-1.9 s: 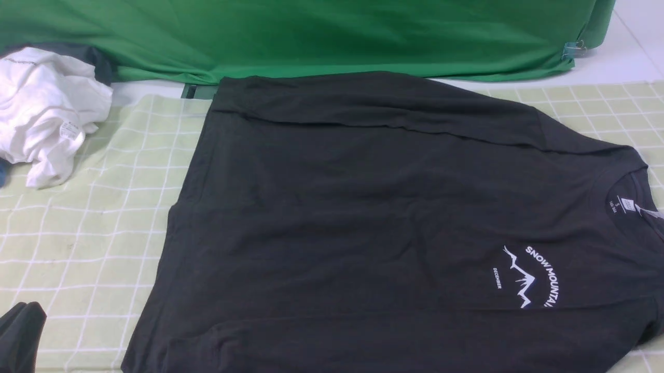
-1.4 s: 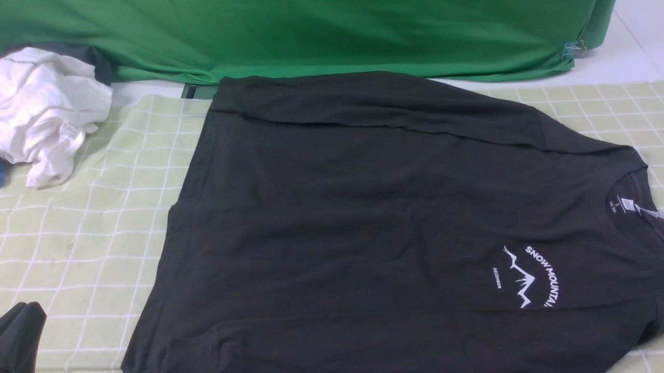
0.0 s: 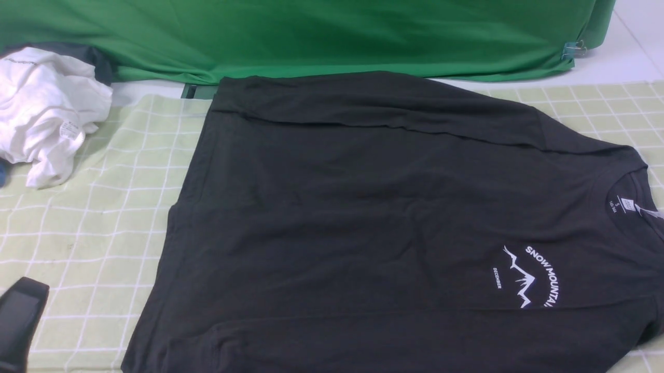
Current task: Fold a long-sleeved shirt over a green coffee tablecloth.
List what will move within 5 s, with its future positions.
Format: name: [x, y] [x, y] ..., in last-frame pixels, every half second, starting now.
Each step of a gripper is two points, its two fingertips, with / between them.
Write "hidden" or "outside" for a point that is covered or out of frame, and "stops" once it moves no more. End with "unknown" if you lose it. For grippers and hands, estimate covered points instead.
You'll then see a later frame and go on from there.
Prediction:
robot's left gripper: [31, 290]/[32, 289] [19, 285]/[20, 283] outside [132, 320]/[140, 318] [170, 339]/[200, 335] [158, 347]/[190, 345] [176, 346]/[207, 344] [193, 352]/[195, 352] [190, 166]/[192, 165] [212, 173]/[215, 172] [197, 115]/[222, 103]

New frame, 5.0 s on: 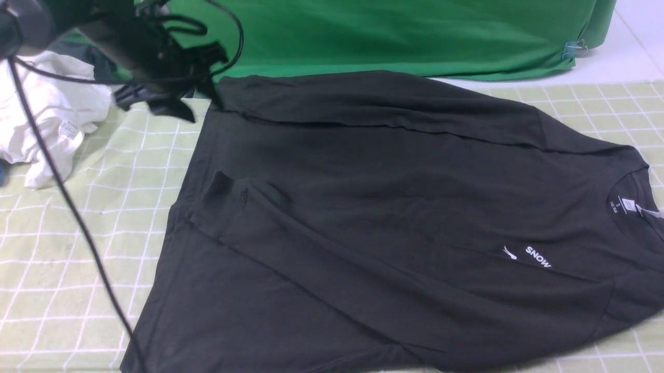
robot's left gripper: [197, 115]/[222, 103] [241, 126]/[255, 111] [242, 110]/[251, 94] [250, 103]/[250, 101] [240, 4]/[241, 3] [226, 122]/[227, 121] [204, 221]/[210, 217] [123, 172]/[173, 154] [117, 251]/[165, 242] [117, 358]/[158, 353] [129, 372]/[169, 368]

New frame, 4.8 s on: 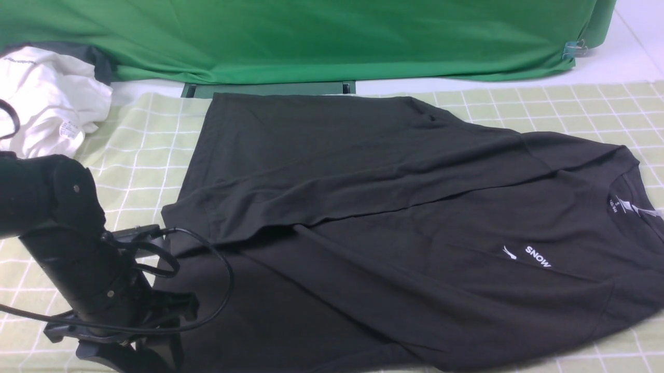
black long-sleeved shirt: [395, 238] [395, 238] [395, 238] [395, 238] [398, 238] [400, 235] [401, 236] [401, 259] [414, 247] [422, 217] [423, 204]
robot's left gripper: [136, 368]/[176, 363] outside outside/[166, 371] [153, 369]/[155, 369] [153, 338]/[155, 338] [153, 331]/[155, 331] [139, 303]/[141, 303] outside [147, 259]/[149, 259] [197, 147]/[199, 146] [221, 133]/[222, 132]
robot's right gripper: outside outside outside [587, 306]/[608, 287] outside/[484, 341] [469, 355]/[471, 349] [491, 348]/[492, 343] outside [516, 294]/[519, 291] [491, 171]/[494, 169] [470, 155]/[473, 153]

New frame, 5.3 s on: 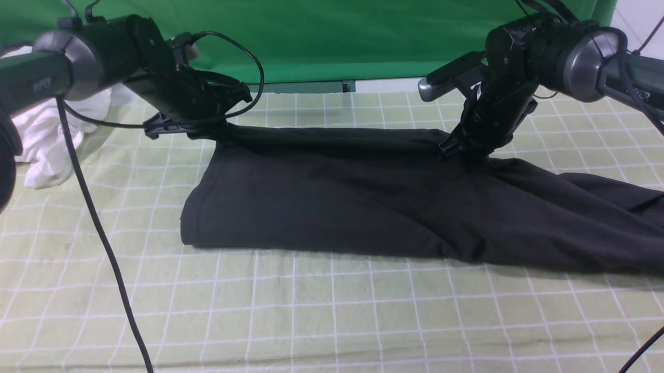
robot's left gripper: [225, 135]/[227, 134] [224, 125]/[231, 122] [204, 33]/[233, 19] [226, 47]/[227, 47] [230, 47]/[230, 47] [229, 47]/[230, 47] [230, 46]/[230, 46] [231, 44]/[232, 44] [233, 37]/[234, 37] [241, 64]/[242, 64] [242, 60]/[243, 59]
robot's right gripper: [467, 156]/[471, 154] [456, 143]/[475, 132] [486, 66]/[500, 58] [613, 92]/[613, 92] [658, 215]/outside outside outside outside outside outside outside

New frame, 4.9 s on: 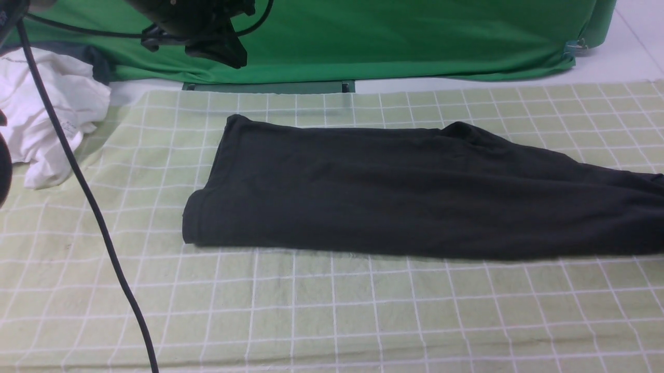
black long-sleeved shirt: [425, 195] [425, 195] [479, 199] [441, 198] [403, 198] stops
robot's left gripper: [242, 59]/[243, 59] [243, 61]/[244, 61] [225, 28]/[226, 28] [191, 27]/[192, 27] [198, 26]/[199, 25] stops
robot's right gripper: outside outside outside [659, 61]/[662, 61] [326, 115]/[328, 114] [271, 186]/[307, 176] [490, 87]/[492, 86] outside outside outside outside

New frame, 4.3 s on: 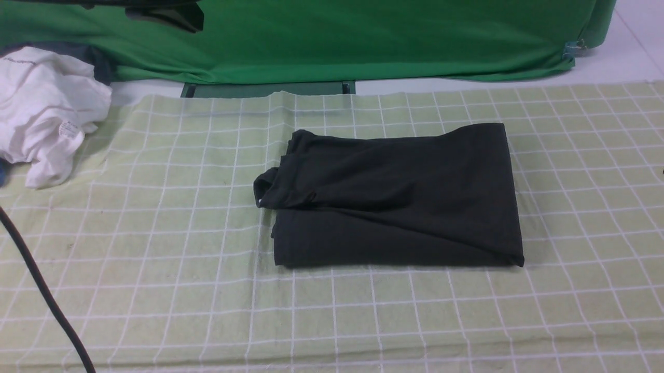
robot's left gripper: [198, 21]/[199, 21] [197, 21]/[199, 21] [192, 26]/[195, 26] [187, 28]/[190, 28] outside [89, 181]/[92, 182] outside outside [4, 278]/[8, 279] [3, 311]/[8, 310] [5, 314]/[9, 314]

